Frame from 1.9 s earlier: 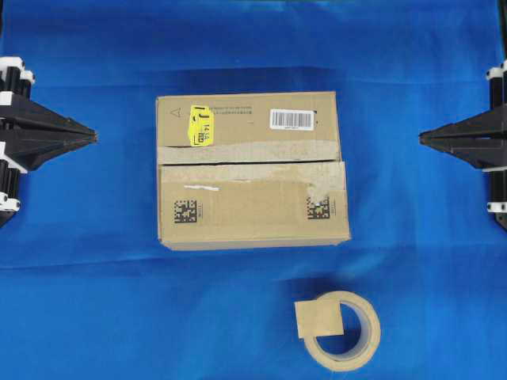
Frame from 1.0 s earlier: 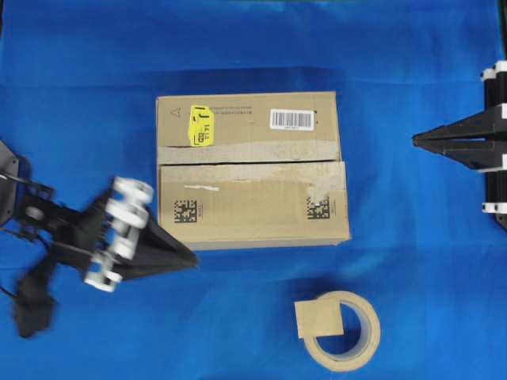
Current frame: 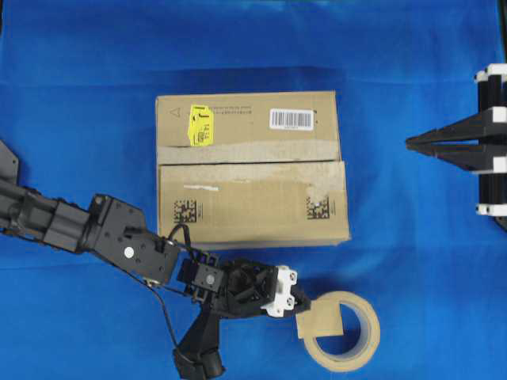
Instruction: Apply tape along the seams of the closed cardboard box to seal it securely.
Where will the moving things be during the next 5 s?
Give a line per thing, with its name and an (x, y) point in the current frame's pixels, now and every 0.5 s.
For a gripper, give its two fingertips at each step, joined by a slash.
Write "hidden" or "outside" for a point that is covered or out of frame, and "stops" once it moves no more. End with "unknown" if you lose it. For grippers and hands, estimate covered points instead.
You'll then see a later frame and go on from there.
beige piece of tape: (318, 318) (319, 318) (320, 316) (330, 311) (311, 266) (276, 184) (267, 164) (260, 160) (256, 161) stops
robot's left gripper: (318, 314)/(293, 316) (319, 316)/(300, 317) (307, 314)/(305, 314) (328, 308)/(326, 308) (310, 262)/(308, 262) (265, 170)/(264, 172) (257, 147)/(256, 149) (245, 147)/(243, 149) (243, 149)/(241, 151) stops
robot's right gripper: (404, 150)/(403, 142) (401, 152)/(401, 144) (401, 152)/(401, 144) (399, 153)/(399, 146) (397, 155)/(397, 147) (390, 158)/(390, 150) (380, 161)/(379, 153) (377, 161)/(377, 154) (350, 159)/(350, 152) (262, 148)/(266, 111) (250, 154)/(254, 118)

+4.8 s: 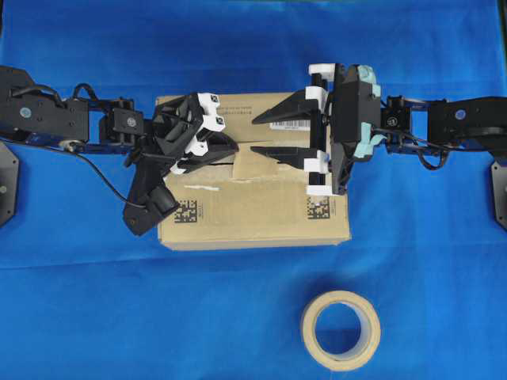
beige piece of tape: (255, 161) (254, 156) (253, 154) (252, 153) (250, 151) (246, 151) (241, 152) stops
robot's left gripper: (241, 148)/(239, 150) (240, 143)/(238, 145) (238, 143)/(236, 145) (236, 144)/(234, 146) (251, 129)/(226, 156) (251, 136)/(221, 155) (243, 140)/(209, 157) (241, 141)/(206, 157) (238, 143)/(203, 158) (232, 125)/(215, 165) (233, 138)/(232, 148)
robot's right gripper: (251, 149)/(255, 113) (250, 161)/(254, 127) (252, 164)/(256, 131) (253, 164)/(258, 131) (253, 163)/(259, 131) (253, 164)/(259, 132) (254, 164)/(260, 132) (254, 165)/(260, 133) (255, 165)/(260, 133) (264, 165)/(270, 133) (262, 124)/(263, 118)

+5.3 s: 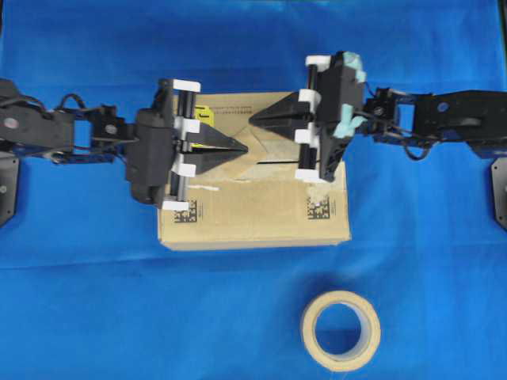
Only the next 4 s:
robot's left gripper: (248, 146)/(248, 149) (260, 146)/(259, 149) (253, 146)/(252, 150) (230, 147)/(230, 151) (223, 151)/(223, 155) (242, 174)/(242, 178) (245, 177)/(244, 181) (216, 176)/(216, 180) (178, 161)/(178, 165)
robot's right gripper: (250, 122)/(252, 116) (232, 132)/(233, 126) (239, 140)/(240, 135) (257, 148)/(258, 143) (266, 143)/(267, 138) (223, 154)/(223, 148) (230, 166)/(231, 161) (251, 178)/(252, 173) (284, 180)/(285, 174)

